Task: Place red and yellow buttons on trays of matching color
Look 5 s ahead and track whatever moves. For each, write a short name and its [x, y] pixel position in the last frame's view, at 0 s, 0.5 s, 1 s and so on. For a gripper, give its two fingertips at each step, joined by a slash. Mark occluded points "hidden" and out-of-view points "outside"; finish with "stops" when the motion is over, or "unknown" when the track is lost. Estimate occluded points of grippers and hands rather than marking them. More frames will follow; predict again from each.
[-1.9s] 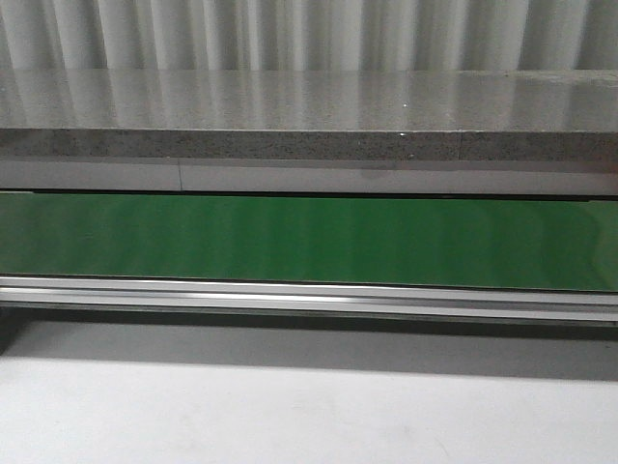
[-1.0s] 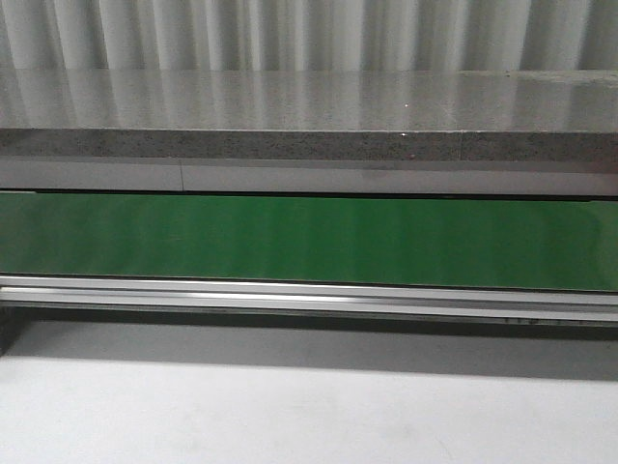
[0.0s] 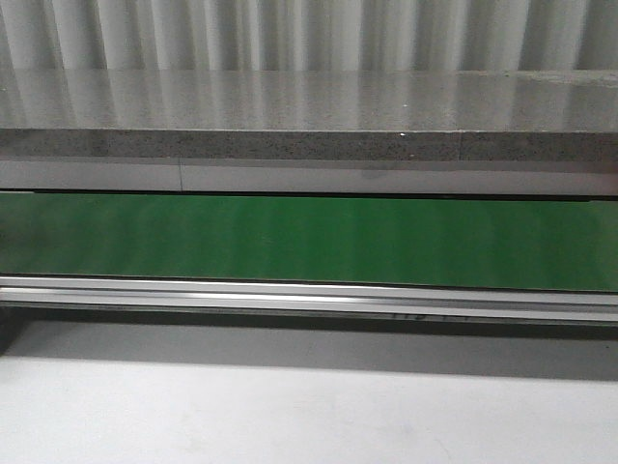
yellow push button: hidden [8, 188] [32, 188] [73, 188] [118, 189] [165, 190] [212, 190] [260, 191] [305, 192] [349, 193] [398, 194]

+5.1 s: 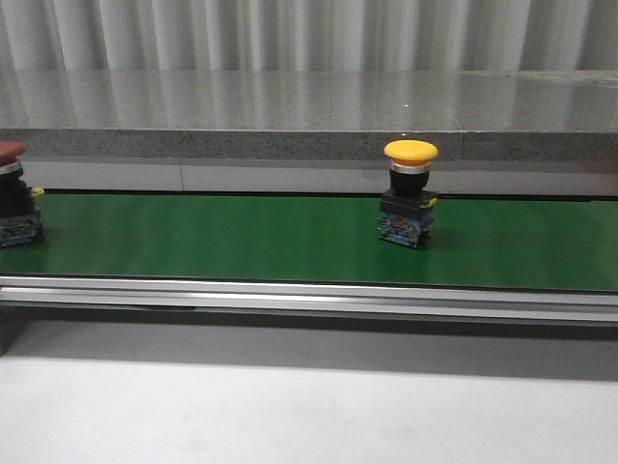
yellow push button: [408, 194] [457, 195] [505, 196] [543, 184] [566, 173] hidden hidden hidden hidden hidden hidden
red push button: [10, 194] [51, 195] [94, 196] [141, 197] [190, 198] [239, 199] [287, 200] [334, 200] [383, 202] [436, 203] [491, 203]
robot's right gripper: outside outside [532, 140]/[601, 152] [523, 169]/[556, 172] [588, 116]/outside outside outside outside outside outside outside

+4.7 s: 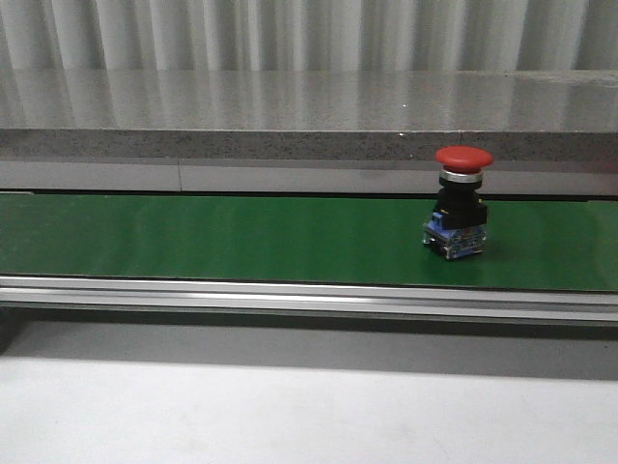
red push button: [458, 203] [513, 204] [567, 205] [608, 206] hidden hidden hidden hidden hidden hidden hidden

